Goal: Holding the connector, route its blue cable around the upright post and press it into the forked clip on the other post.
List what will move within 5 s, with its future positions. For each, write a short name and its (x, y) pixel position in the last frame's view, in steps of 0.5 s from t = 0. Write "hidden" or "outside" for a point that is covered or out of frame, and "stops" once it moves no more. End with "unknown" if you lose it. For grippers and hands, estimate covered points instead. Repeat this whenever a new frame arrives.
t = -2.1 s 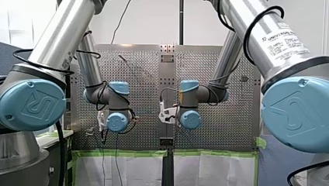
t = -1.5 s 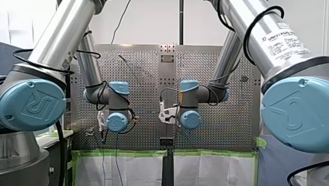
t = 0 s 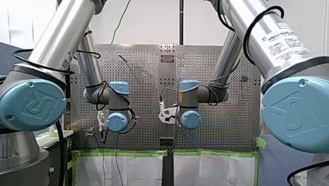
blue cable with connector: (119, 146) (119, 146) (119, 146) (119, 146) (119, 146) (119, 146) (120, 147) (121, 148) (122, 149) (123, 143) (123, 132)
robot's left gripper: (129, 113) (129, 113) (129, 113) (129, 113) (129, 113) (129, 113) (130, 113) (131, 123) (132, 128) (131, 117) (130, 101)
robot's right gripper: (176, 110) (176, 110) (176, 110) (176, 110) (176, 110) (176, 110) (176, 110) (177, 123) (177, 121) (173, 99) (169, 78)

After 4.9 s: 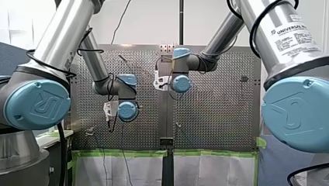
blue cable with connector: (123, 134) (123, 126) (121, 119) (118, 111) (112, 104) (108, 101) (105, 104) (106, 108) (110, 112) (115, 117) (122, 123)
robot's left gripper: (131, 104) (128, 89) (124, 72) (117, 53) (111, 35) (105, 32) (102, 43) (103, 53) (107, 61) (112, 68) (115, 76)
robot's right gripper: (170, 82) (167, 66) (163, 61) (160, 53) (160, 45) (160, 36) (158, 41) (158, 47) (157, 53) (157, 61) (158, 79)

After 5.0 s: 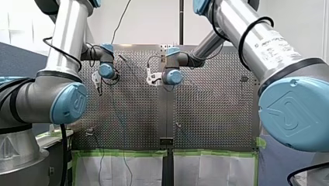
blue cable with connector: (122, 123) (122, 126) (123, 126) (127, 123) (131, 121) (135, 121) (137, 120) (138, 120) stops
robot's right gripper: (158, 79) (161, 88) (164, 101) (171, 120) (182, 134) (187, 146) (196, 157) (203, 171) (203, 173) (202, 161) (202, 152)

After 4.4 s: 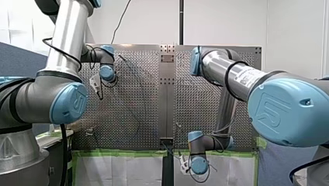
robot's left gripper: (112, 79) (111, 79) (112, 80) (116, 80) (116, 80) (115, 81) (117, 81) (116, 81) (116, 81) (113, 85) (112, 97)
robot's right gripper: (202, 163) (202, 154) (205, 143) (208, 133) (205, 123) (206, 126) (206, 129) (205, 125) stops

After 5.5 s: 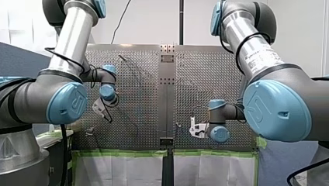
robot's left gripper: (112, 100) (115, 104) (115, 107) (115, 107) (117, 114) (118, 117) (123, 118) (128, 125) (128, 137) (129, 135) (125, 128)

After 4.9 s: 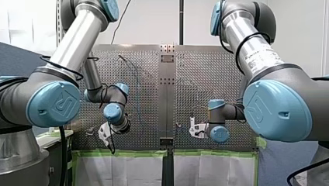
robot's left gripper: (126, 130) (122, 118) (121, 101) (114, 88) (113, 74) (115, 55) (117, 34) (122, 43) (119, 49) stops

